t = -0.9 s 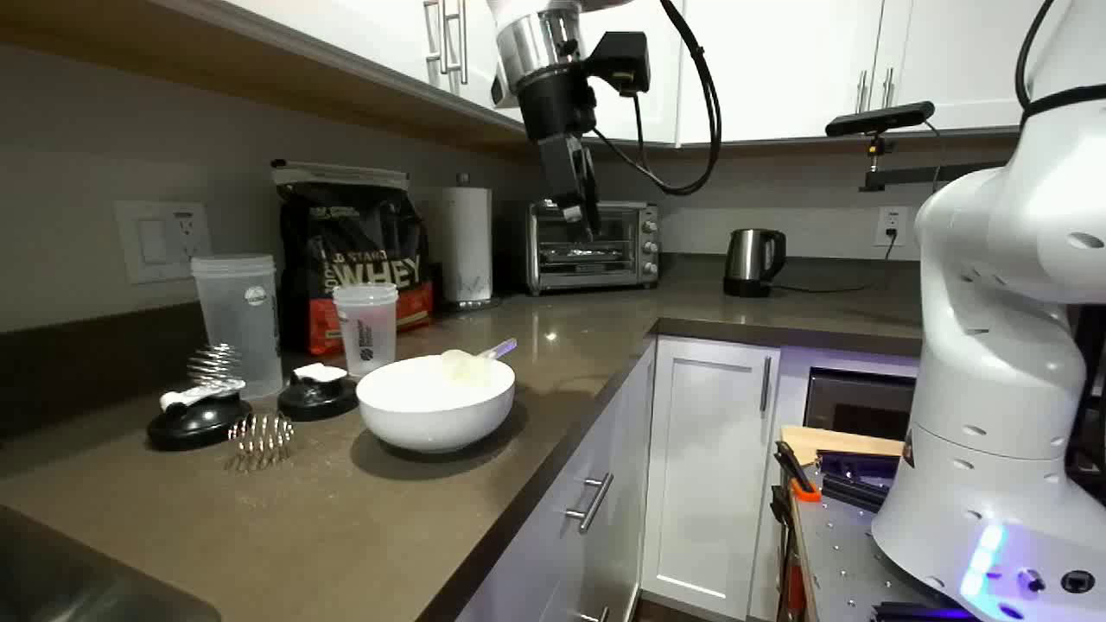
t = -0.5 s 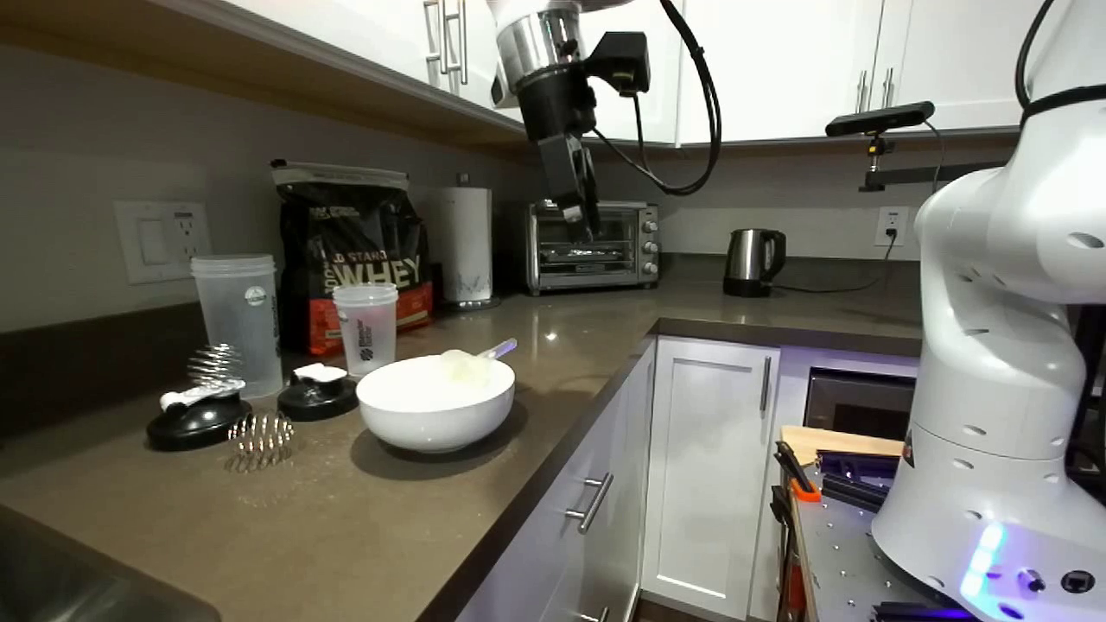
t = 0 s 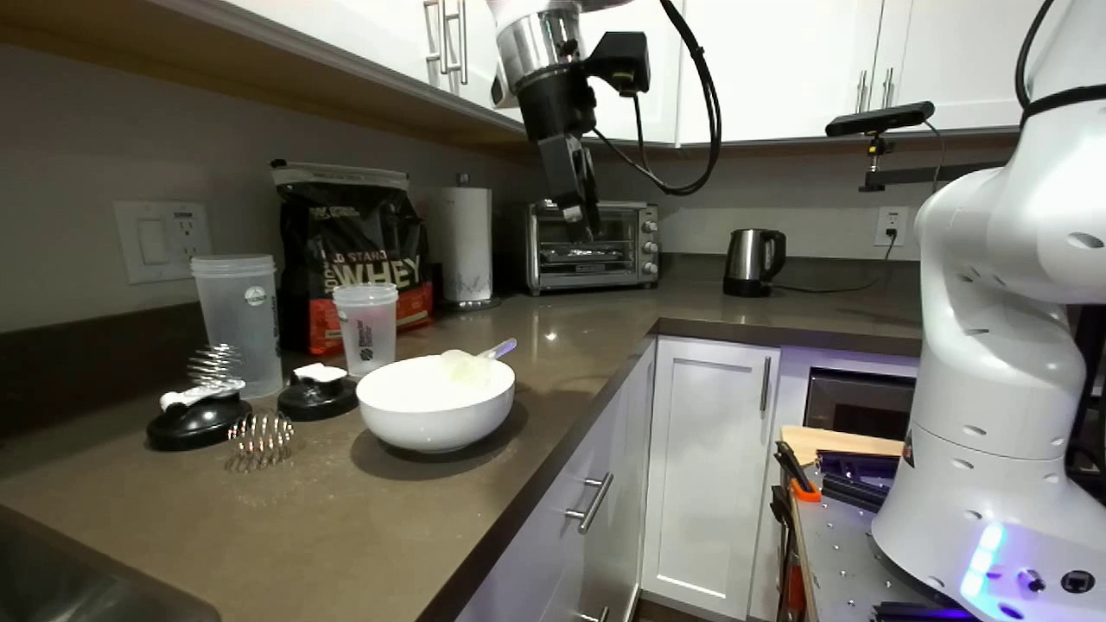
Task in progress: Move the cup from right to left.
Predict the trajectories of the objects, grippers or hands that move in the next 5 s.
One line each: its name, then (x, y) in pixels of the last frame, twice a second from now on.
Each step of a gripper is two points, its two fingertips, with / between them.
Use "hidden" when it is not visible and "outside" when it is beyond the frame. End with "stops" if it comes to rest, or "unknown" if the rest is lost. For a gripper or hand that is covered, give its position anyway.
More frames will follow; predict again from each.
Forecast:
small translucent shaker cup: (366, 332) (366, 332) (366, 332) (366, 332) (366, 332) (366, 332) (366, 332) (366, 332) (367, 328) (383, 323) (438, 310)
gripper: (596, 237)/(583, 245) (579, 238)/(563, 246) (498, 247)/(459, 253) (463, 253)/(411, 249) (440, 281)/(384, 273) (422, 272)/(367, 262) (426, 283)/(377, 276) (416, 299)/(383, 296) (402, 304)/(396, 303) (416, 307)/(410, 307) (466, 295)/(461, 294)

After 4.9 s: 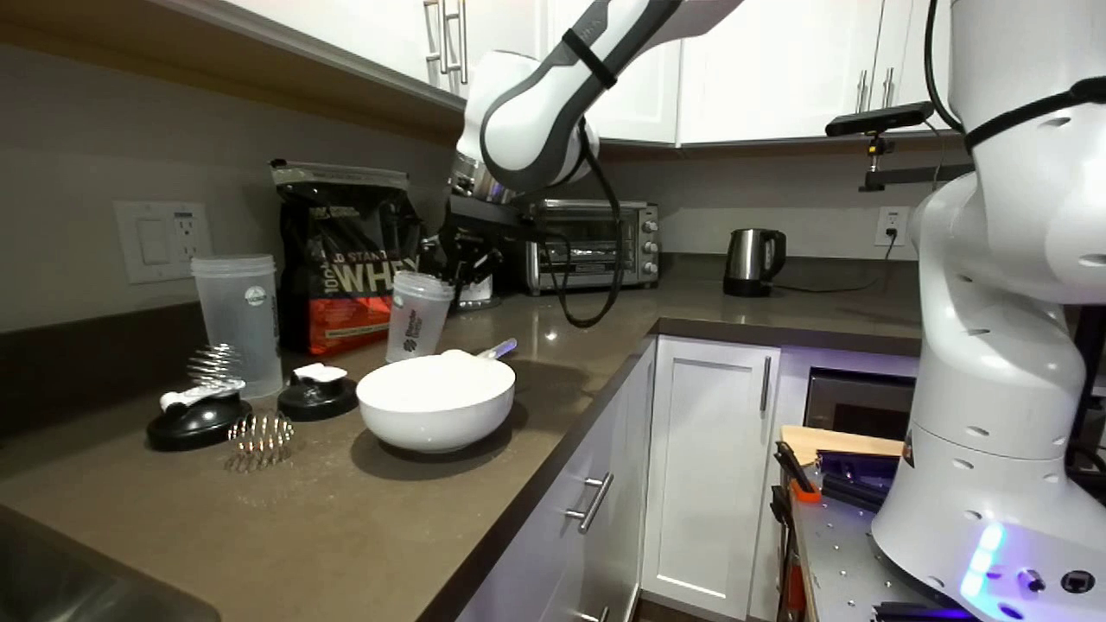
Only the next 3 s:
small translucent shaker cup: (418, 318) (494, 287) (533, 282) (538, 297) (541, 310) stops
gripper: (451, 303)/(446, 302) (520, 266)/(515, 266) (558, 255)/(554, 256) (566, 277)/(561, 278) (564, 284)/(560, 285) (571, 289)/(557, 292) (585, 268)/(550, 275)

